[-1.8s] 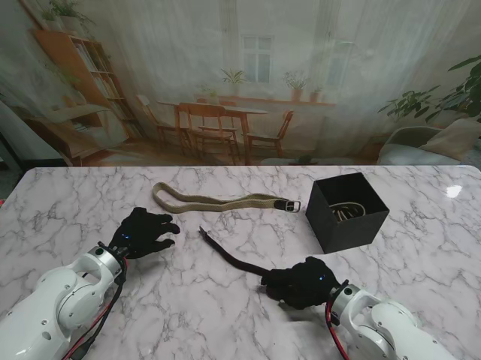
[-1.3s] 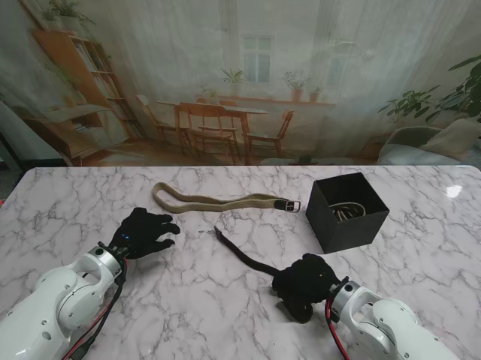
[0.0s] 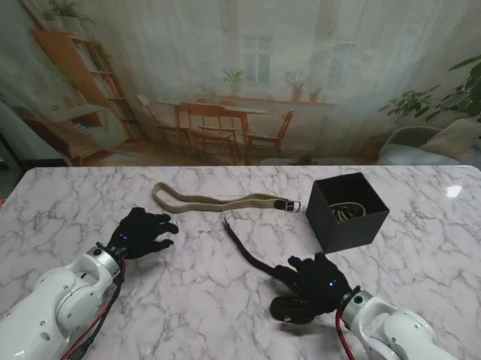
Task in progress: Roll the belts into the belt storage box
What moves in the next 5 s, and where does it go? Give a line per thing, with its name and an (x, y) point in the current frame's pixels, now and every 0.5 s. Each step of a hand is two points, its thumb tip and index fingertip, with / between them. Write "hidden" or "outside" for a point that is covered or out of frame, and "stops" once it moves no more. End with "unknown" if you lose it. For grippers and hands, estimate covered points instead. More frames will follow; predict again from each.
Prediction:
right hand: (286, 319)/(274, 271) (284, 319)/(269, 269) (283, 300)/(259, 264) (280, 298)/(270, 287) (278, 308)/(275, 288) (287, 312)/(271, 287) (290, 311)/(275, 289) (284, 303)/(277, 282) (274, 299)/(278, 282) (273, 295)/(268, 266) (272, 293)/(269, 275)

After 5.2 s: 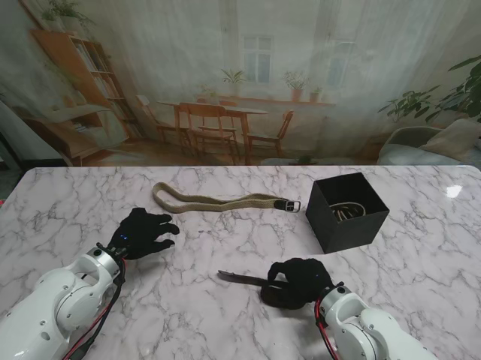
dark brown belt: (274, 292) (275, 291) (278, 289) (280, 288) (282, 286) (283, 284) (284, 283) (283, 284) (283, 284) (283, 288) (285, 289)
right hand: (272, 293)/(270, 280) (274, 293)/(273, 278) (274, 294)/(275, 266) (277, 313)/(274, 264) (278, 309)/(271, 263) (278, 306)/(268, 262) (279, 302)/(265, 263) (280, 300)/(262, 268) (280, 300)/(264, 265) (280, 302)/(269, 272) (279, 299)/(267, 280)

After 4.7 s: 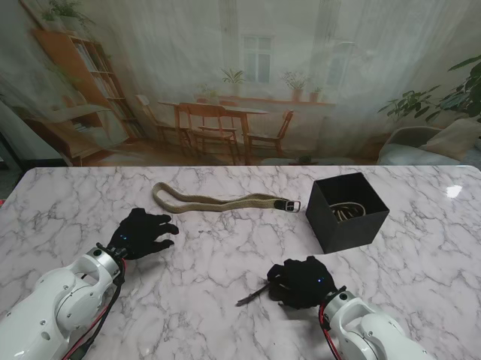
dark brown belt: (283, 290) (286, 289) (288, 287) (287, 285) (284, 284) (279, 285) (279, 285) (288, 265) (301, 230) (316, 207) (335, 199)
right hand: (280, 303)/(269, 278) (279, 297)/(266, 281) (274, 294)/(267, 281) (267, 297)/(268, 280) (269, 300)/(263, 281) (271, 298)/(260, 284) (271, 297)/(261, 285) (280, 277)/(269, 264) (293, 243)/(282, 229) (308, 220)/(297, 205) (326, 210)/(317, 193)

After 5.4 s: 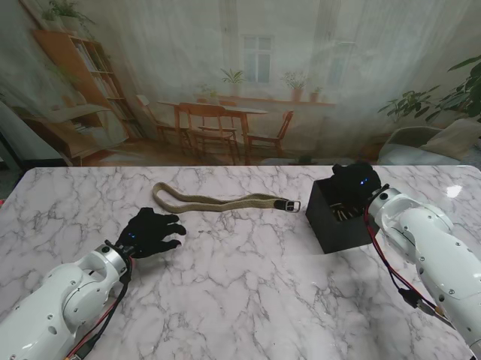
dark brown belt: (349, 193) (346, 197) (343, 199) (341, 198) stops
left hand: (180, 243)/(185, 232) (180, 243)/(185, 232) (180, 243)/(185, 232) (178, 240)/(183, 229) (174, 236)/(177, 225) (164, 227)/(169, 208) (160, 223)/(167, 195) (164, 221)/(174, 196) (167, 217)/(179, 199) (168, 216)/(180, 200) (165, 218)/(172, 208)
right hand: (340, 203)/(331, 184) (340, 204)/(330, 185) (338, 203)/(329, 187) (333, 199)/(321, 180) (306, 218)/(299, 198) (290, 237)/(287, 220) (293, 238)/(290, 221) (294, 237)/(292, 220) stops

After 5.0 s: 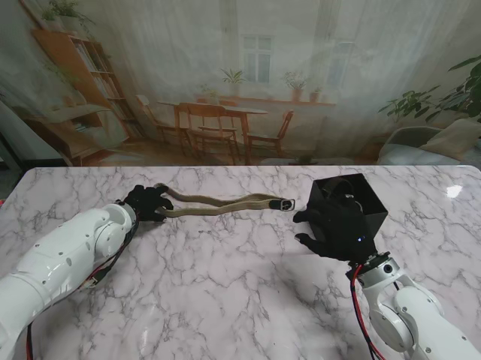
khaki woven belt: (219, 202) (213, 208) (209, 213) (209, 219) (209, 223) (215, 225) (220, 227) (224, 232) (234, 244) (240, 250) (242, 249)
left hand: (165, 218)/(172, 208) (159, 226)/(164, 217) (156, 235)/(161, 227) (158, 246)/(162, 238) (161, 255)/(165, 246) (171, 255)/(176, 246) (176, 255)/(182, 247) (175, 254)/(181, 246) (178, 263)/(187, 248) (174, 281)/(197, 251) (176, 284)/(201, 260)
right hand: (295, 236)/(294, 220) (295, 236)/(294, 220) (288, 241)/(284, 220) (273, 251)/(266, 222) (256, 262)/(245, 227) (226, 268)/(215, 235) (216, 268)/(209, 244) (222, 265)/(214, 249) (246, 275)/(238, 264) (264, 281)/(257, 271) (270, 280)/(263, 270)

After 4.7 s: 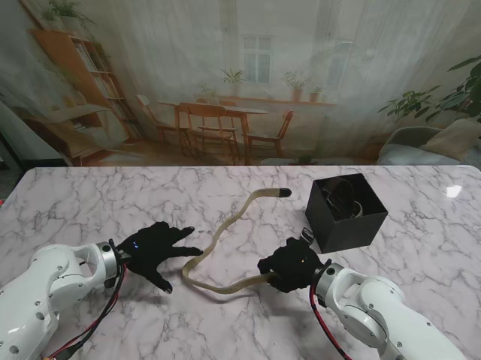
khaki woven belt: (241, 250) (242, 249) (233, 252) (220, 258) (211, 266) (217, 275) (219, 277) (219, 277) (219, 279) (220, 276) (221, 275)
left hand: (170, 290)/(202, 253) (182, 278)/(200, 267) (167, 271)/(179, 266) (138, 267)/(146, 259) (116, 265)/(121, 255) (115, 266)/(120, 256) (114, 264)/(119, 255) (112, 263)/(117, 253) (110, 262)/(116, 252) (110, 256)/(116, 245) (114, 253)/(123, 234)
right hand: (268, 281)/(262, 271) (271, 279)/(264, 270) (280, 281)/(274, 271) (292, 284)/(286, 273) (301, 296)/(297, 284) (299, 300)/(296, 285) (319, 285)/(306, 273) (330, 284)/(321, 275) (331, 287)/(326, 278) (329, 282)/(329, 273) (334, 285)/(331, 274)

